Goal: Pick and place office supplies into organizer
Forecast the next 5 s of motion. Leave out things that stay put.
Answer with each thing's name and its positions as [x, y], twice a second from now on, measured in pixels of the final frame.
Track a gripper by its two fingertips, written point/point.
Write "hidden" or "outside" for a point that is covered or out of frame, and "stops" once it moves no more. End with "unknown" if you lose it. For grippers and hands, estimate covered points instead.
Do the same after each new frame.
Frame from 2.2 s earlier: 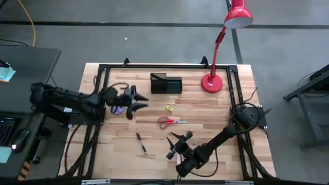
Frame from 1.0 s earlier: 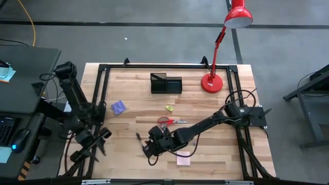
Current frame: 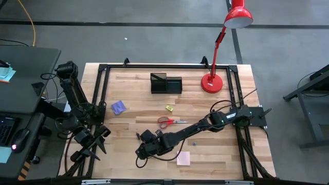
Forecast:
black and clear pen: [141, 143] [141, 143] [141, 144] [141, 145] [143, 143] [143, 139] [143, 138] [139, 142] [131, 147] [125, 144] [122, 142]
robot's left gripper: [105, 154]/[100, 160] [106, 155]/[100, 161] [106, 155]/[100, 161] [106, 155]/[100, 161] [111, 150]/[107, 156] [114, 146]/[110, 153] [117, 138]/[114, 145] [119, 136]/[115, 146] stops
robot's right gripper: [141, 144]/[145, 141] [139, 146]/[142, 142] [139, 147]/[142, 144] [144, 148]/[145, 145] [144, 145]/[144, 144] [144, 141]/[145, 140] [146, 140]/[146, 140] [143, 145]/[143, 145] [133, 147]/[133, 147] [128, 143]/[128, 143] [123, 143]/[123, 142]

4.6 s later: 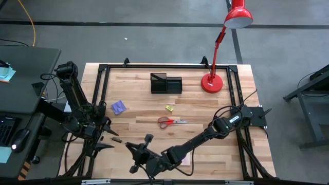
black and clear pen: [123, 143] [121, 142] [119, 141] [126, 130] [134, 118] [142, 104] [151, 83] [157, 76] stops
robot's left gripper: [118, 136]/[114, 147] [118, 136]/[114, 146] [117, 140]/[116, 142] [119, 134]/[118, 136] [128, 118]/[129, 120] [140, 104]/[141, 105] [148, 75]/[148, 77] [157, 67]/[158, 68] [156, 65]/[157, 66] [159, 69]/[160, 70] [159, 68]/[162, 73]
robot's right gripper: [126, 145]/[127, 145] [123, 143]/[123, 143] [123, 144]/[124, 143] [136, 148]/[139, 142] [151, 149]/[155, 143] [165, 143]/[168, 139] [170, 140]/[174, 137] stops

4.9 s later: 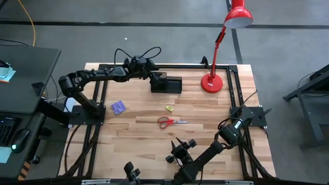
robot's left gripper: [158, 69]/[161, 73] [157, 70]/[159, 75] [156, 92]/[156, 97] [151, 113]/[150, 119] [133, 133]/[131, 139] [125, 139]/[122, 145] [125, 140]/[122, 146] [128, 136]/[125, 142] stops
robot's right gripper: [172, 140]/[176, 137] [172, 140]/[176, 137] [172, 140]/[176, 138] [168, 148]/[171, 144] [160, 147]/[163, 143] [157, 143]/[158, 138] [159, 140]/[161, 135] [161, 132]/[161, 128] [164, 127]/[163, 123] [163, 123]/[163, 119] [165, 124]/[165, 120]

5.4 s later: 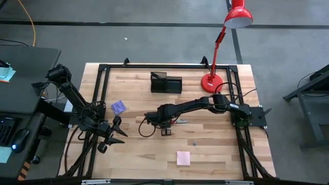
red-handled scissors: [172, 122] [168, 119] hidden hidden [151, 96] [142, 96] [151, 96] [158, 78] [158, 72] stops
robot's right gripper: [165, 123]/[164, 121] [159, 119]/[159, 118] [155, 112]/[155, 112] [149, 105]/[149, 105] [145, 96]/[145, 96] [137, 96]/[137, 96] [148, 95]/[148, 95] [157, 73]/[157, 73] [158, 67]/[158, 67] [156, 68]/[156, 68] [155, 69]/[155, 69]

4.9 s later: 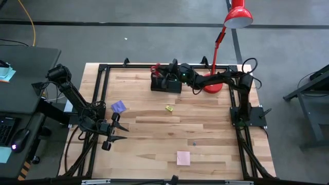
robot's right gripper: [156, 69]/[156, 69] [155, 67]/[155, 67] [153, 64]/[153, 64] [153, 69]/[153, 69] [151, 73]/[153, 68] [160, 88]/[162, 83] [179, 97]/[181, 94] [184, 103]/[185, 100] [184, 104]/[185, 100] [181, 103]/[181, 99] [180, 101]/[181, 96]

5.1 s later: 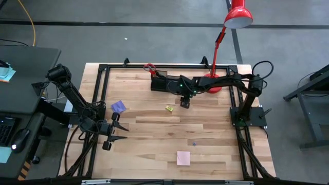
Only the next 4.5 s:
robot's right gripper: [180, 100]/[181, 96] [180, 101]/[181, 96] [181, 101]/[182, 97] [182, 100]/[182, 99] [177, 104]/[177, 103] [166, 98]/[166, 97] [157, 93]/[157, 92] [157, 89]/[158, 88] [158, 86]/[159, 85] [158, 86]/[159, 82]

